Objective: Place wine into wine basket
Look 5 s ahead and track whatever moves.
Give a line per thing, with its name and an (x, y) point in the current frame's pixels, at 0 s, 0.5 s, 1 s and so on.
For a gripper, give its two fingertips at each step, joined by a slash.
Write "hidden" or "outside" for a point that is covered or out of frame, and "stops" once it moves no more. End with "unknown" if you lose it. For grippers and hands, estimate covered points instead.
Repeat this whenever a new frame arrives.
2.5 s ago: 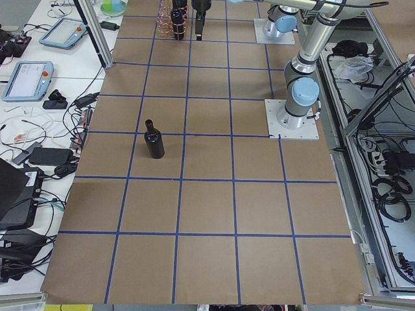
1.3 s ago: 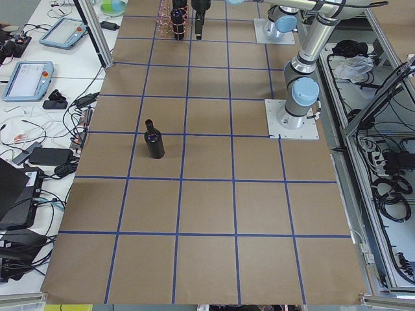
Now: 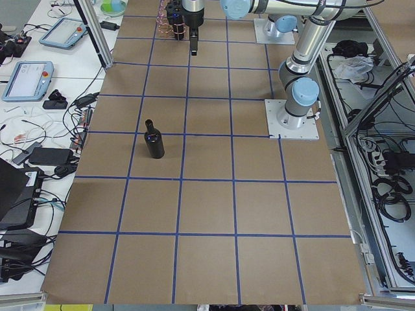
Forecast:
robot's left gripper: (186, 61)/(187, 46) (162, 84)/(166, 68) (148, 110)/(155, 94) (147, 125)/(154, 108) (145, 132)/(152, 115) (145, 132)/(150, 117) (146, 132)/(150, 119) (147, 134)/(151, 121) (148, 133)/(151, 121) (149, 132)/(152, 124) (152, 129)/(154, 123)

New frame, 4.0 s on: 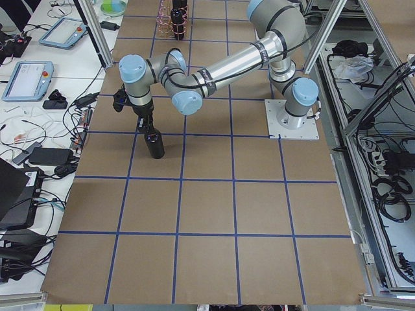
dark wine bottle: (154, 141) (156, 140) (157, 137) (162, 113) (168, 91) (184, 76) (198, 64) (201, 65) (204, 67) stops
robot's left gripper: (148, 133)/(151, 121) (150, 132)/(152, 125) (152, 127)/(154, 121) (158, 97)/(159, 91) (173, 66)/(173, 61) (189, 49)/(189, 45) (197, 52)/(197, 47) (201, 54)/(201, 50) (205, 54)/(205, 50) (205, 56)/(205, 52) (206, 55)/(206, 46)

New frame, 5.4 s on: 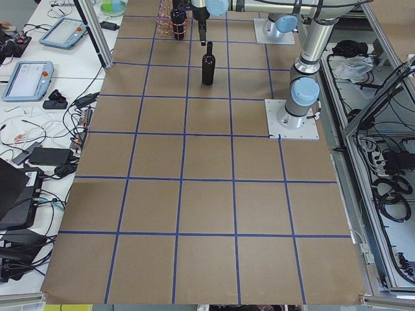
dark wine bottle: (208, 67) (208, 67) (208, 67) (208, 67) (208, 67) (208, 67) (208, 67) (208, 67) (208, 67) (207, 60) (204, 41)
robot's left gripper: (203, 46)/(203, 34) (187, 54)/(188, 40) (183, 63)/(184, 50) (183, 69)/(185, 56) stops
robot's right gripper: outside outside outside (201, 16)/(200, 5) (205, 43)/(204, 32) (207, 54)/(206, 43) (208, 56)/(208, 46) (209, 55)/(208, 48) (209, 54)/(209, 49) (208, 54)/(208, 50) (207, 41)/(206, 36)

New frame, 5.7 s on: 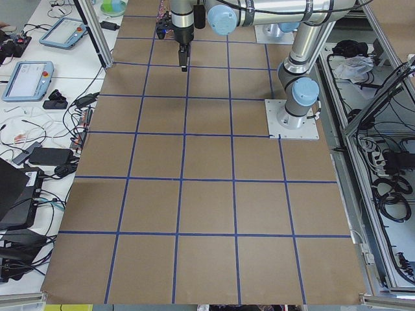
dark wine bottle: (199, 14) (196, 3) hidden hidden hidden hidden hidden hidden hidden hidden hidden
robot's left gripper: (185, 71)/(187, 58) (185, 70)/(187, 56) (188, 55)/(190, 42) (190, 50)/(192, 38) (191, 51)/(193, 38) stops

